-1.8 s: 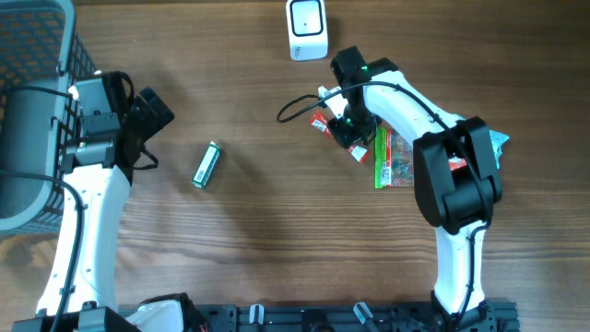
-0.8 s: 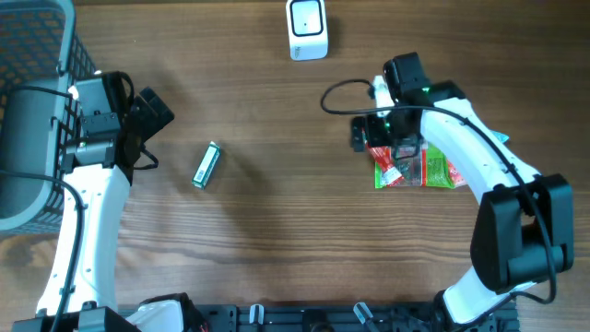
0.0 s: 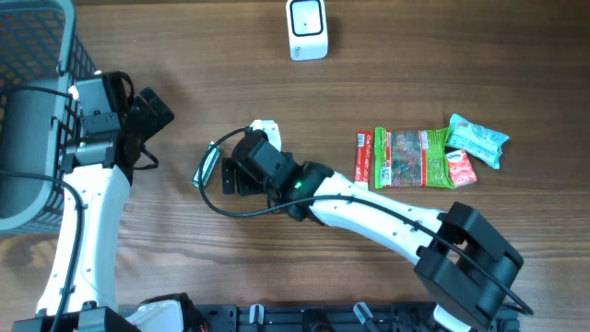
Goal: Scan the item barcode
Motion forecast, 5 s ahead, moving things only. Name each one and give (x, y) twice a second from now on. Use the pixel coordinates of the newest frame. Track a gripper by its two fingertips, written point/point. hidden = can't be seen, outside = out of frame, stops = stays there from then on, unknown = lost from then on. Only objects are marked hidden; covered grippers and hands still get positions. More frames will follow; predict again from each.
small green and white box: (206, 165) (206, 165) (206, 165) (206, 165) (208, 166) hidden (263, 151) (292, 146) (304, 144) (303, 144) (308, 142)
robot's right gripper: (224, 168)/(266, 163) (226, 165)/(269, 161) (209, 155)/(239, 164) (184, 152)/(215, 162) (198, 157)/(221, 163) (219, 164)/(234, 167) (264, 149)/(271, 150) (286, 149)/(307, 146) (301, 156)/(317, 153) (308, 131)/(323, 127) (311, 139)/(315, 137)

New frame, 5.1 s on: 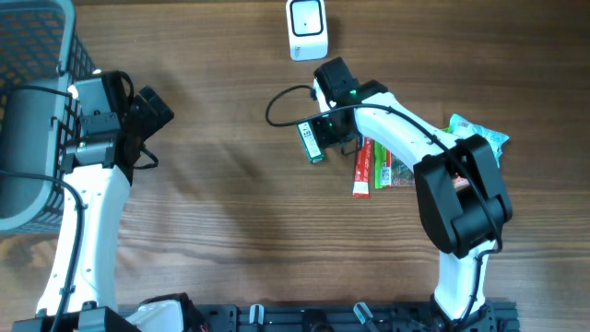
small green and white box: (310, 141) (308, 142) hidden (293, 143) hidden (288, 143) (289, 151) (291, 159) stops
robot's right gripper: (324, 137)/(328, 135) (317, 147)/(324, 146) (278, 183)/(285, 181) (295, 168)/(295, 168) (254, 148)/(262, 146) (277, 78)/(287, 75) (287, 114)/(295, 111) (305, 143)/(309, 142) (317, 156)/(327, 151) (302, 164)/(323, 143) (292, 174)/(306, 148)

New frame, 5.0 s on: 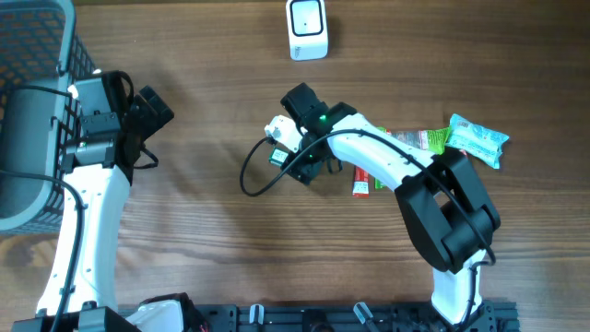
small green and white box: (291, 162) (291, 162) (291, 162) hidden hidden hidden (320, 12) (319, 11) hidden hidden hidden
robot's right gripper: (292, 174)/(306, 148) (289, 184)/(307, 151) (298, 169)/(302, 163) (312, 136)/(316, 131) (324, 43)/(331, 37) (312, 24)/(316, 18) (329, 33)/(333, 29) (322, 32)/(325, 27) (386, 37)/(394, 32) (387, 132)/(395, 130) (356, 167)/(398, 158)

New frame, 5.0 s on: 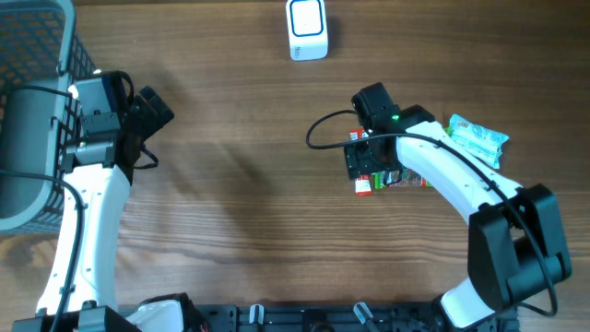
robot's right gripper: (356, 167)/(398, 158) (344, 135)/(387, 126) (343, 133)/(386, 125) (350, 112)/(399, 104) (439, 137)/(503, 129) (457, 159)/(515, 156) (454, 162)/(511, 154) (430, 164)/(482, 155) (414, 172)/(462, 166) stops

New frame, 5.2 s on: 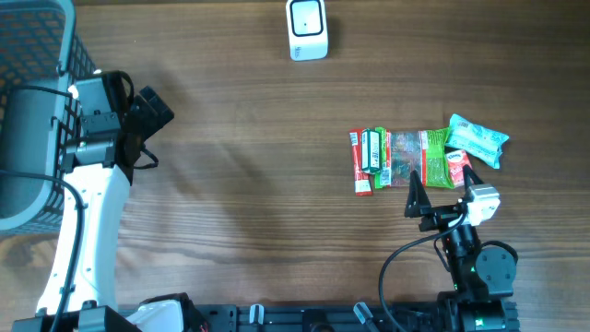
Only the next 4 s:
robot's left gripper: (117, 132)/(156, 103) (116, 132)/(155, 103) (54, 138)/(103, 104) (97, 204)/(140, 175) (91, 173)/(136, 159) (122, 172)/(164, 161) (141, 181)/(185, 172) (148, 175)/(198, 176) (148, 175)/(198, 176)

